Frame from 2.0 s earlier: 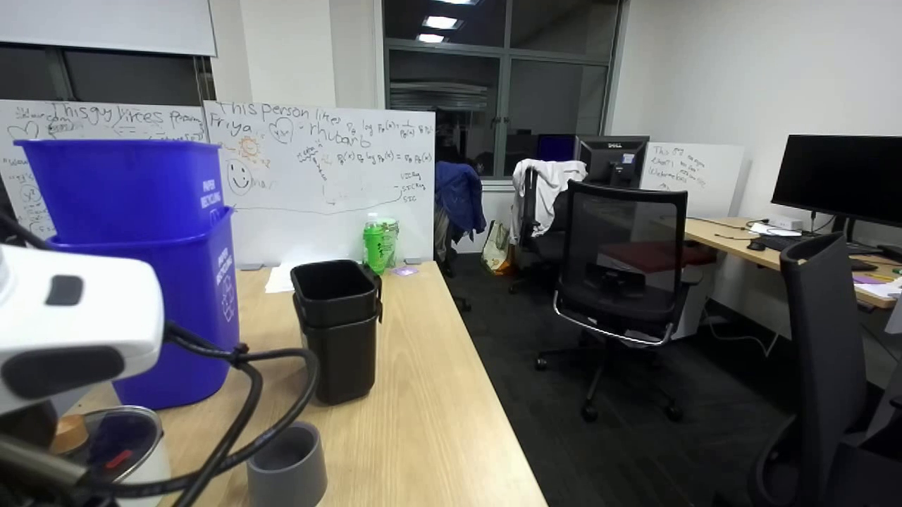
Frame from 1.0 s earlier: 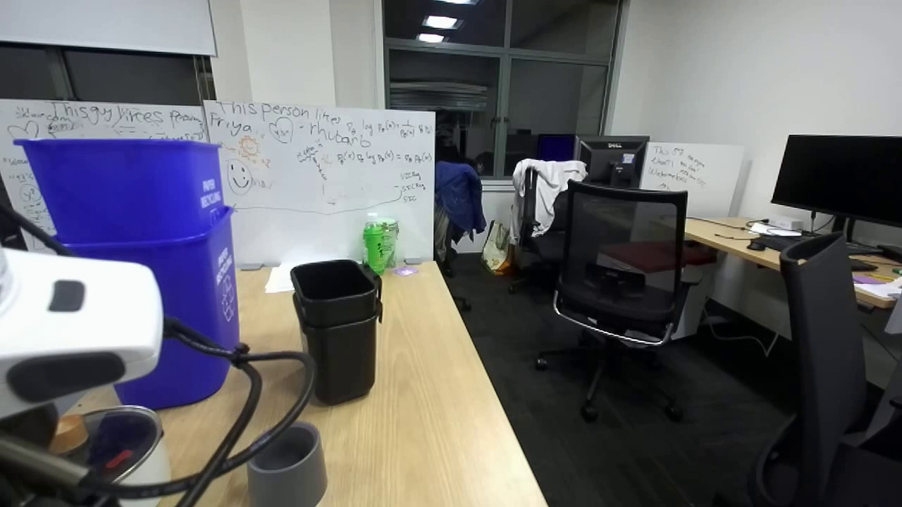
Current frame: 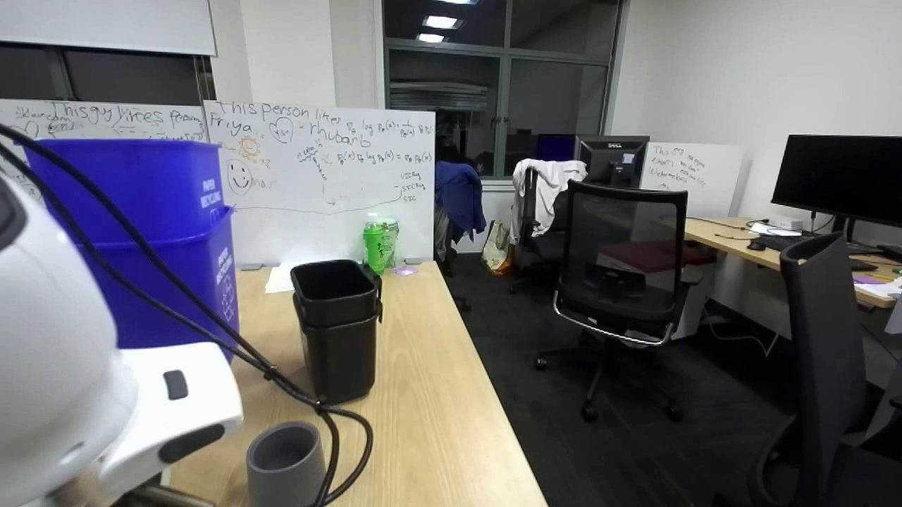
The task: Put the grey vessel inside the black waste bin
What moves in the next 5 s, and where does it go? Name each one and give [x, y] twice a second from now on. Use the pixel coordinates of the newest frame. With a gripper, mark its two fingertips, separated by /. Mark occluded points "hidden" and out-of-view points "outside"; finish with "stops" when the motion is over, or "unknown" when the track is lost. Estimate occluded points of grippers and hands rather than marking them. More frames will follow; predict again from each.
gripper: outside outside outside outside/[137, 502] [276, 504]/[194, 501] outside outside [324, 476]/[248, 479] [338, 436]/[267, 439] [335, 459]/[265, 468] [337, 464]/[279, 474]

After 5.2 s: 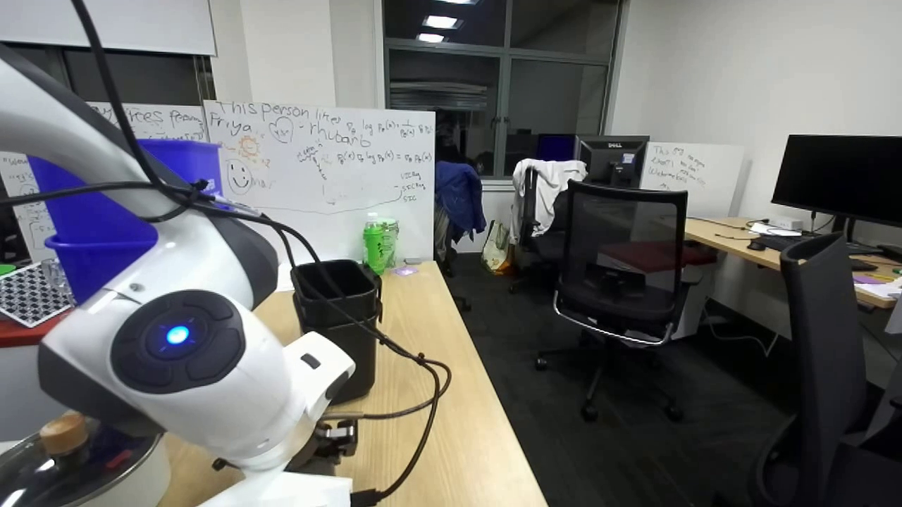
grey cup: hidden hidden hidden hidden [370, 333] [390, 312] [412, 286] [415, 273] [401, 273] hidden hidden
gripper: [334, 458]/[291, 466] [325, 454]/[315, 455] [342, 434]/[332, 435] [367, 341]/[358, 343] [394, 309]/[385, 312] [407, 286]/[399, 290] [424, 267]/[417, 271] [425, 260]/[418, 263] [414, 259]/[407, 261] [407, 243]/[399, 245] [387, 237]/[380, 239]

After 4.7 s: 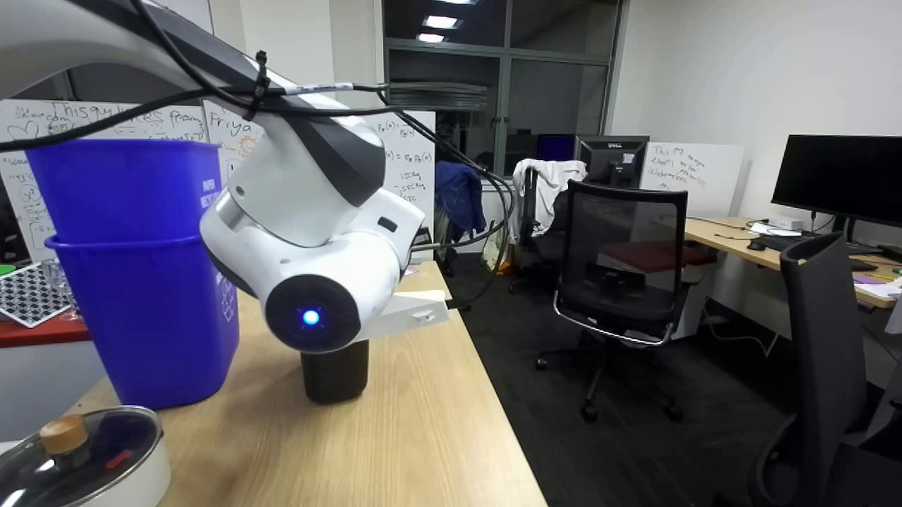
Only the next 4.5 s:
gripper: [401, 238]/[393, 240] [381, 240]/[374, 241] [373, 239]/[365, 239] [320, 157]/[312, 156] [326, 190]/[319, 190] [332, 212]/[324, 213] [339, 236]/[331, 237] [348, 242]/[331, 245] [360, 240]/[318, 248] [363, 239]/[314, 248]

